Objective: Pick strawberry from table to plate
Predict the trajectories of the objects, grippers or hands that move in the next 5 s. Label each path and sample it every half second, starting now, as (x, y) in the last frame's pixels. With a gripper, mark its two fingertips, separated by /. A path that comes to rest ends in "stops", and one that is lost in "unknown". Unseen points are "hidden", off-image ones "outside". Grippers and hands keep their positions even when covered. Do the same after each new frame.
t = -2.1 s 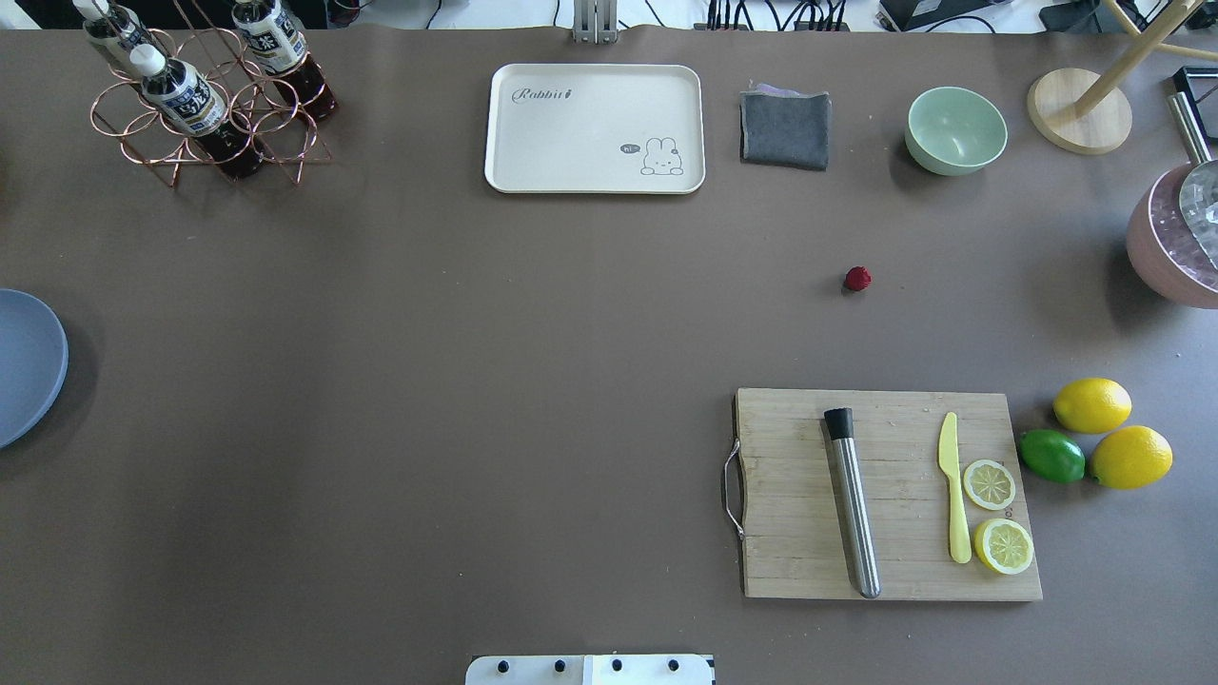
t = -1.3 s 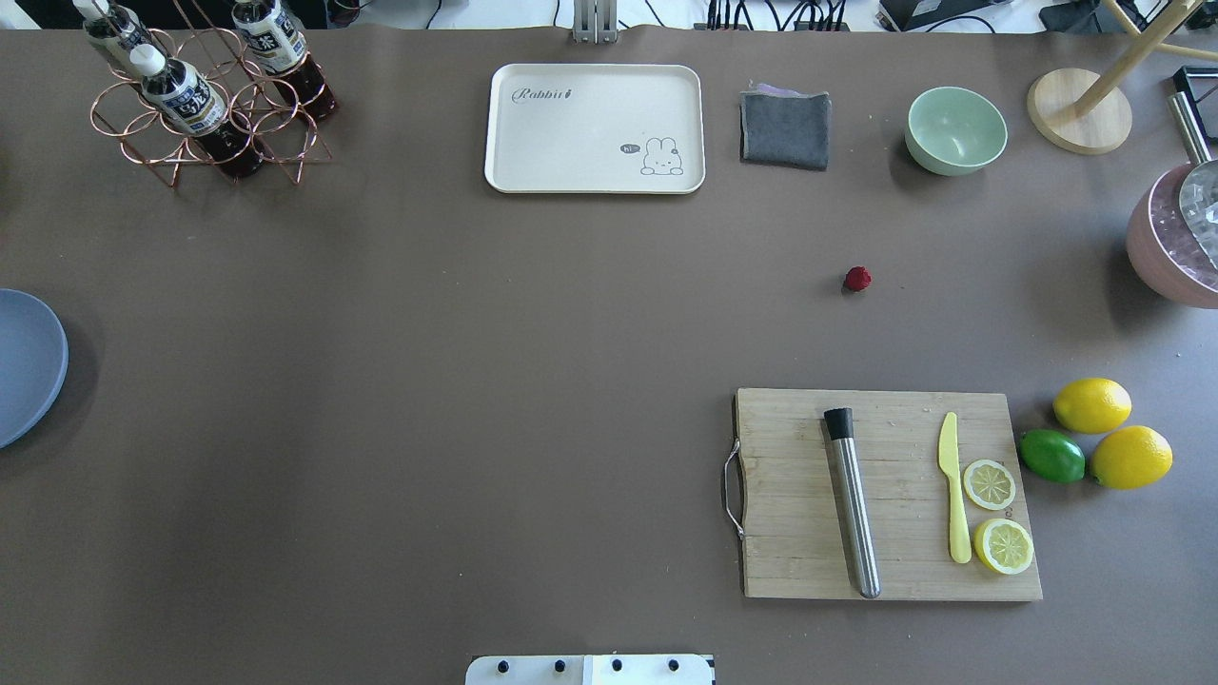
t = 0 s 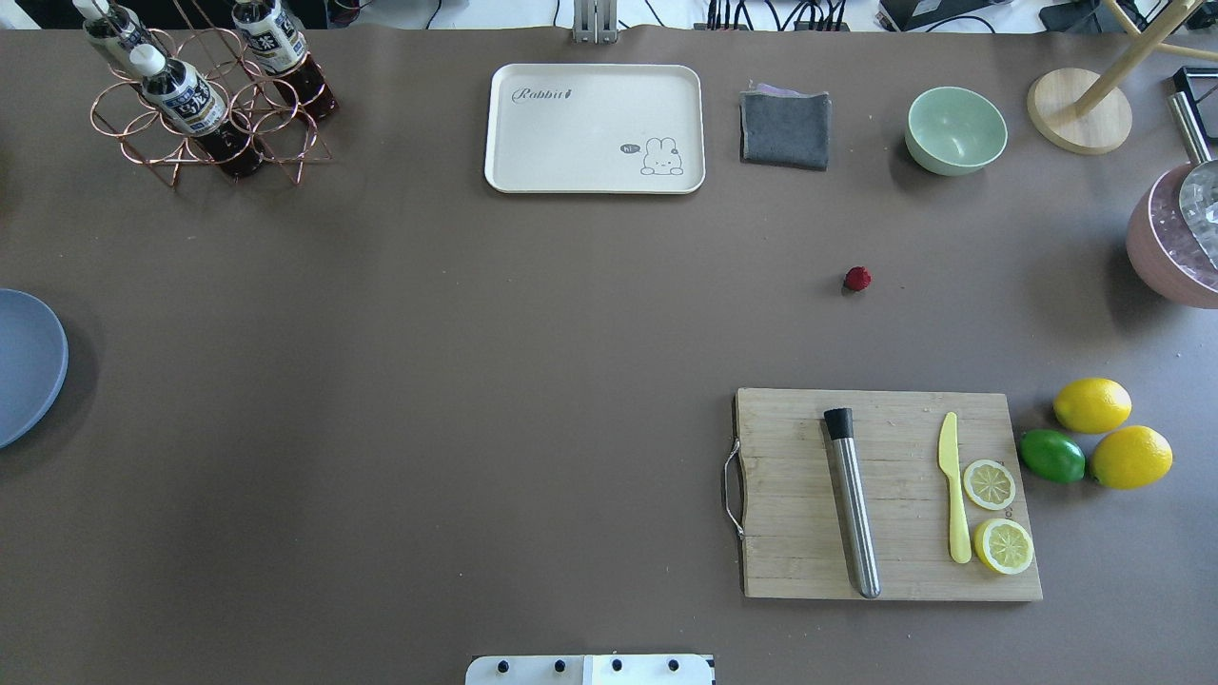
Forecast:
blue plate: (0, 371) (0, 371) (0, 371) (0, 371) (0, 371) (0, 371) (12, 360) (62, 319) (198, 269) (392, 284) (542, 327)
left gripper: outside outside outside outside outside outside outside outside (120, 264)/(117, 272) (314, 280)/(310, 288) (465, 324)/(461, 329)

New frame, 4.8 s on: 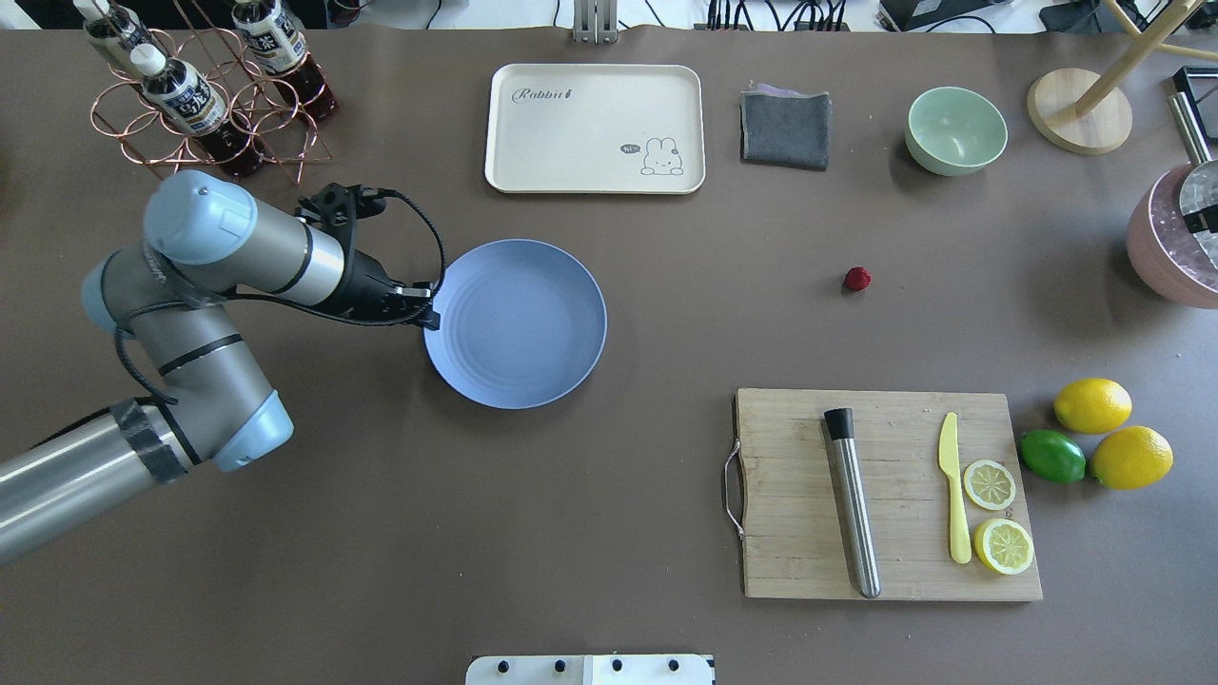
blue plate: (516, 323) (582, 333) (592, 333) stops
left gripper: (438, 320)/(434, 325) (507, 327)/(502, 334) (522, 311)/(510, 325) (404, 258)/(393, 263) (228, 228)/(217, 231) outside outside outside outside outside outside
right gripper: (1186, 223)/(1216, 226) (1185, 223)/(1216, 227) (1179, 224)/(1216, 228) (1088, 216)/(1162, 216) (983, 228)/(1058, 230) (904, 244)/(978, 245) (849, 260)/(923, 259) (832, 275)/(902, 271) (834, 278)/(892, 274) (832, 282)/(887, 278) (839, 284)/(876, 278)

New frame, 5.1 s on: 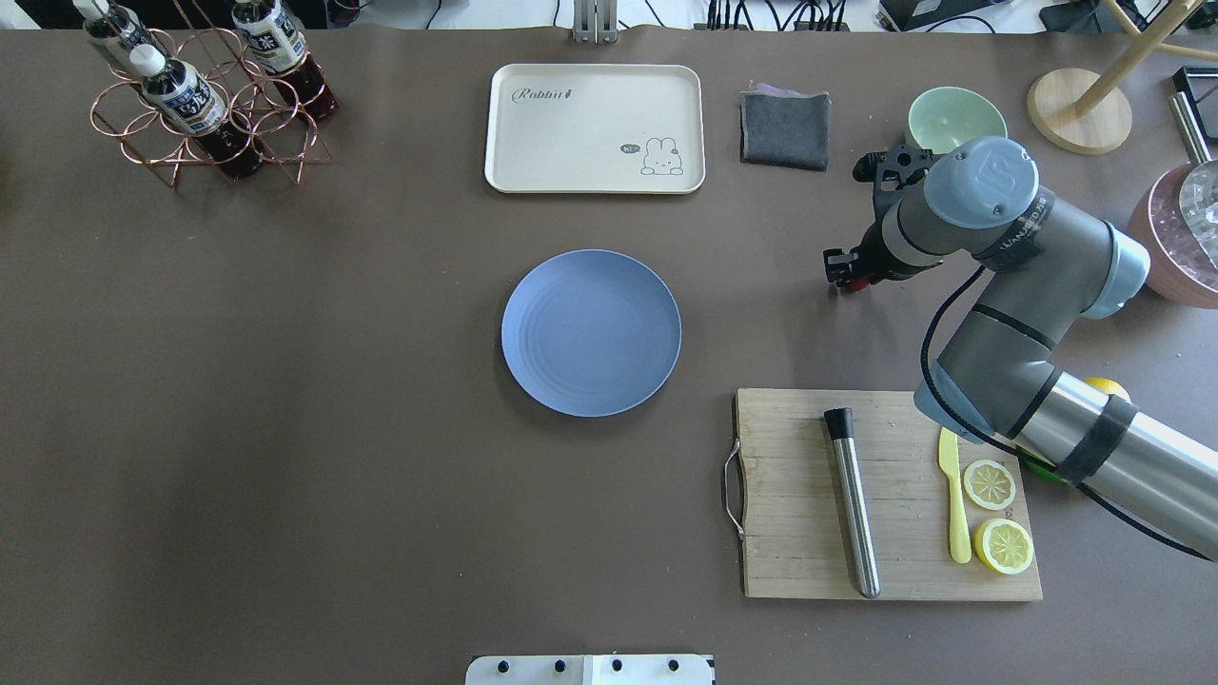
red strawberry: (856, 280) (791, 253) hidden hidden hidden hidden hidden (592, 325) stops
right gripper: (841, 284)/(874, 278) (776, 253)/(808, 253) (713, 270)/(747, 271) (651, 294)/(687, 297) (589, 317)/(626, 323) (620, 291)/(668, 297) (682, 248)/(745, 255) (745, 205)/(822, 212) (935, 177)/(1019, 170) (1077, 175)/(1163, 156) outside

